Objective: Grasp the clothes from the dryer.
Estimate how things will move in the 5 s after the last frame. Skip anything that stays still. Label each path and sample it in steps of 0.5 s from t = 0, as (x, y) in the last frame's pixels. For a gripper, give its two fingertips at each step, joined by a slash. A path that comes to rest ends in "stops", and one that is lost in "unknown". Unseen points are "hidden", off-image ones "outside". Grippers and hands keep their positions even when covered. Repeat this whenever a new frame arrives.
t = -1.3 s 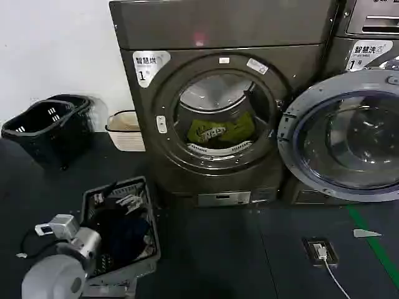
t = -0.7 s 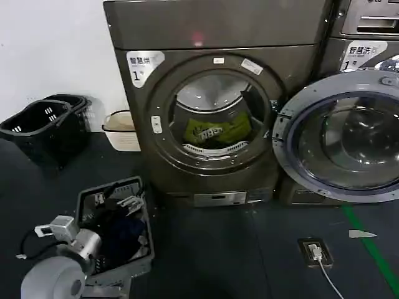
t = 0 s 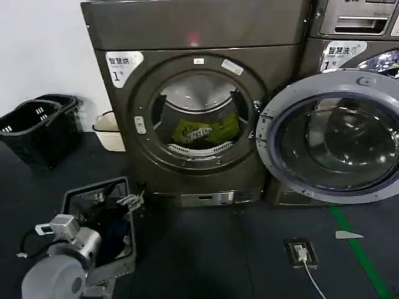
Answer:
yellow-green printed garment: (205, 131) (197, 131) (188, 131) (180, 132) (175, 134) (173, 140) (174, 147) (174, 153) stops
left gripper: (115, 184)/(146, 184) (114, 183)/(144, 183) (111, 184)/(142, 183) (109, 183)/(140, 184) (110, 181)/(141, 182) (113, 179)/(143, 180) (114, 178)/(144, 180) (114, 178)/(143, 183) (119, 171)/(148, 178) (136, 154)/(163, 159) (151, 149)/(175, 151)

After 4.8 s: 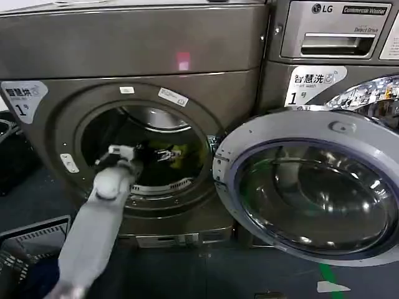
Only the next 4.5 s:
yellow-green printed garment: (172, 155) (172, 155) (172, 155) (172, 155) (173, 158) (174, 157) (173, 156) (173, 152) (173, 143) (167, 142)
left gripper: (145, 143)/(172, 148) (158, 158)/(179, 156) (154, 165)/(168, 173) (158, 166)/(175, 170) (163, 167)/(173, 169) (167, 163)/(171, 164) (170, 154)/(174, 155) (170, 138)/(175, 140) (161, 118)/(165, 118) (150, 118)/(154, 118)

